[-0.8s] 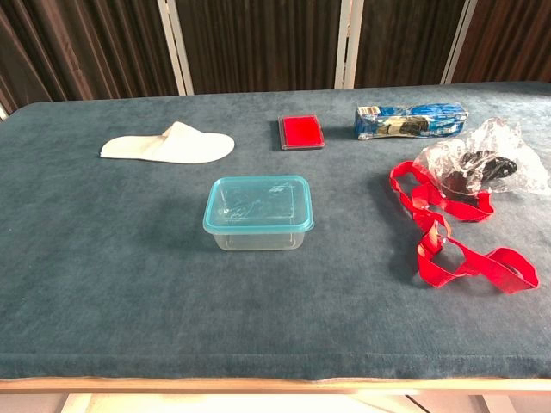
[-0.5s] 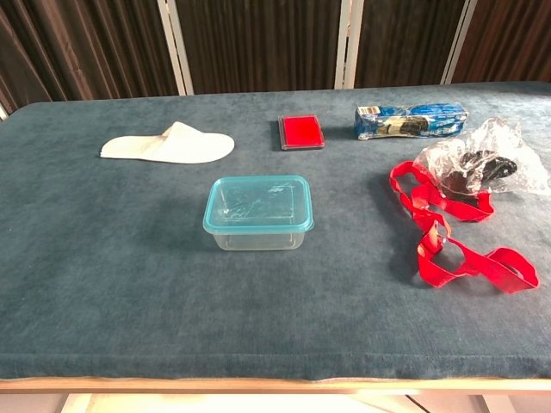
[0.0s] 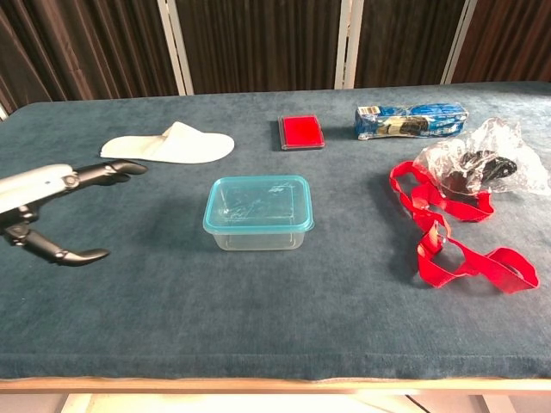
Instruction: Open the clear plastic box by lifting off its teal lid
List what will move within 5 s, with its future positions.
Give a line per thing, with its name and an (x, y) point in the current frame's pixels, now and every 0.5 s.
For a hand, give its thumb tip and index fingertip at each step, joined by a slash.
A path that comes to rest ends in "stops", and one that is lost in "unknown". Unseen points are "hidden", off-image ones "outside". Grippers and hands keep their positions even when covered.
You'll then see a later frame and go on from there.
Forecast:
teal plastic lid: (259, 204) (259, 204) (259, 203) (260, 201) (265, 200) (270, 206) (272, 226) (271, 236) stops
clear plastic box: (259, 217) (259, 217) (259, 216) (260, 214) (264, 213) (269, 219) (271, 238) (271, 247) stops
left robot hand: (108, 252)/(146, 169) (174, 244)/(204, 166) (219, 237)/(243, 164) (230, 236)/(252, 165) (239, 238)/(259, 167) (244, 245)/(264, 174) (243, 266)/(268, 194) (242, 276)/(269, 203) stops
right robot hand: outside outside outside outside outside outside (430, 264)/(368, 183) (376, 278)/(338, 224) (341, 280)/(318, 242) (327, 279)/(311, 246) (319, 278)/(306, 246)

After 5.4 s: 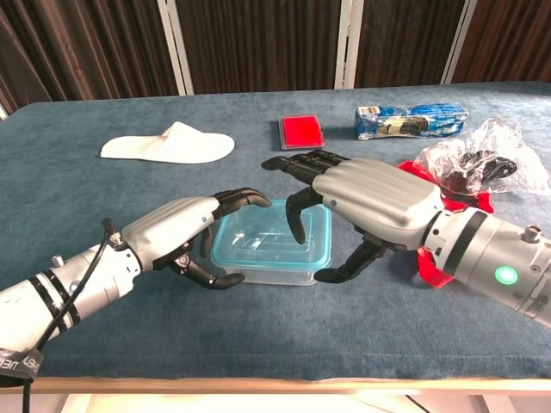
teal plastic lid: (272, 234) (272, 233) (271, 231) (270, 229) (266, 227) (267, 215) (269, 200) (279, 182) (362, 150) (422, 187) (424, 223)
left robot hand: (244, 277)/(270, 205) (244, 279)/(270, 206) (244, 279)/(269, 206) (242, 282)/(270, 208) (241, 284)/(270, 209) (242, 279)/(272, 197) (244, 272)/(275, 182) (239, 256)/(270, 170) (143, 214)/(170, 125) (76, 217)/(99, 125) (16, 220)/(35, 120)
right robot hand: (315, 275)/(302, 243) (314, 271)/(302, 237) (312, 260)/(300, 223) (304, 247)/(295, 213) (297, 240)/(293, 219) (296, 226)/(297, 208) (297, 209)/(302, 192) (309, 194)/(312, 176) (383, 158)/(397, 146) (438, 194)/(441, 184) (475, 238)/(417, 166)

